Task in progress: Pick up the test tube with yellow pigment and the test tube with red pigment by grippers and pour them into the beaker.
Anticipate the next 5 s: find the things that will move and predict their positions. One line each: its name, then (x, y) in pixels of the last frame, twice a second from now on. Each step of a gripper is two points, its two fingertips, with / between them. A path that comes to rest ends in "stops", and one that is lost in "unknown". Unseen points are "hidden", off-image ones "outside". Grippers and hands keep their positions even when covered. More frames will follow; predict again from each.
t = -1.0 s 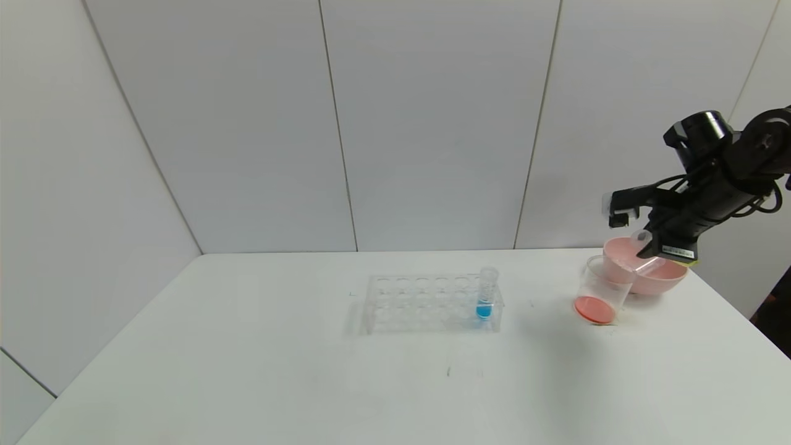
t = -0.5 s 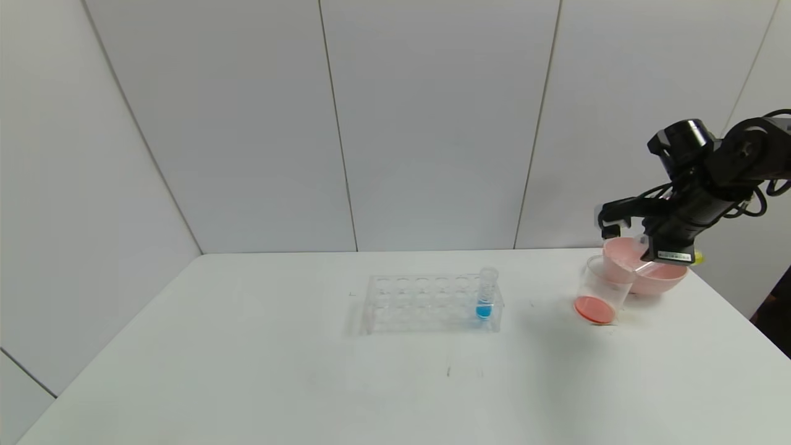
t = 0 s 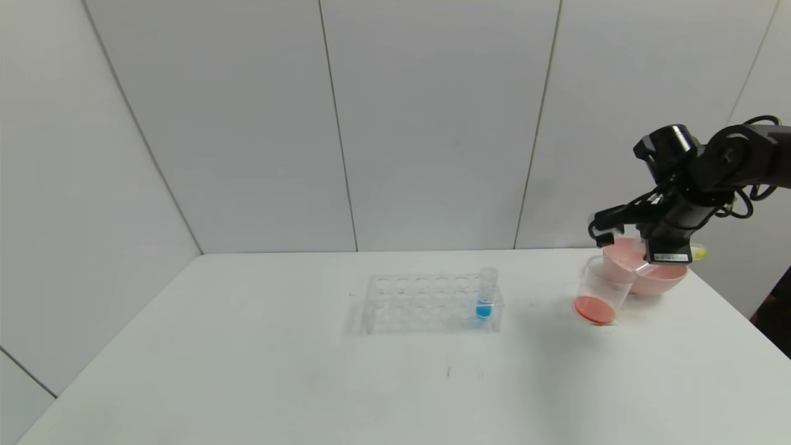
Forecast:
clear test tube with yellow pigment: (670, 248) (666, 247) (669, 244) (673, 237) (675, 233) (674, 229) (662, 232) (654, 232) (649, 218) (659, 221) (650, 239)
robot's right gripper: (627, 232)/(626, 218) (621, 231)/(619, 218) (625, 228)/(622, 214) (631, 224)/(627, 210) (633, 219)/(628, 204) (634, 216)/(629, 202) (617, 216)/(617, 202) (610, 195)/(619, 185) (618, 166)/(632, 163) (639, 165)/(653, 164) (628, 191)/(641, 190)

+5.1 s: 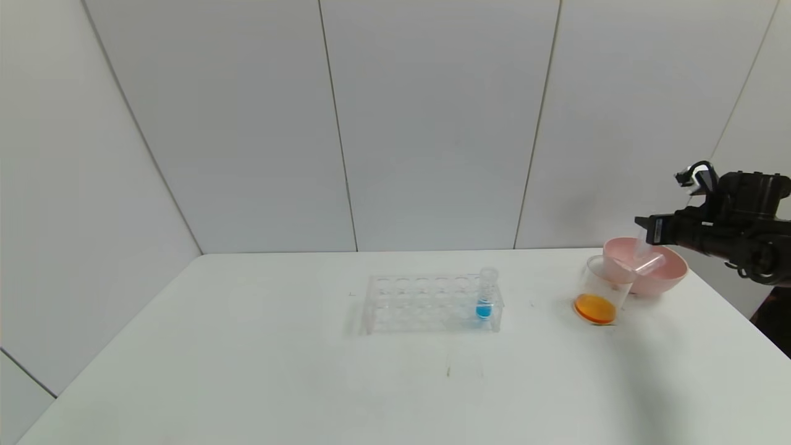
clear test tube with yellow pigment: (648, 242) (641, 250) (637, 260) (640, 266) stops
robot's right gripper: (626, 194)/(639, 193) (620, 205)/(632, 204) (612, 208)/(642, 206) (607, 205)/(646, 203) (578, 187)/(623, 185) (602, 181)/(656, 178) (728, 172)/outside outside outside outside outside

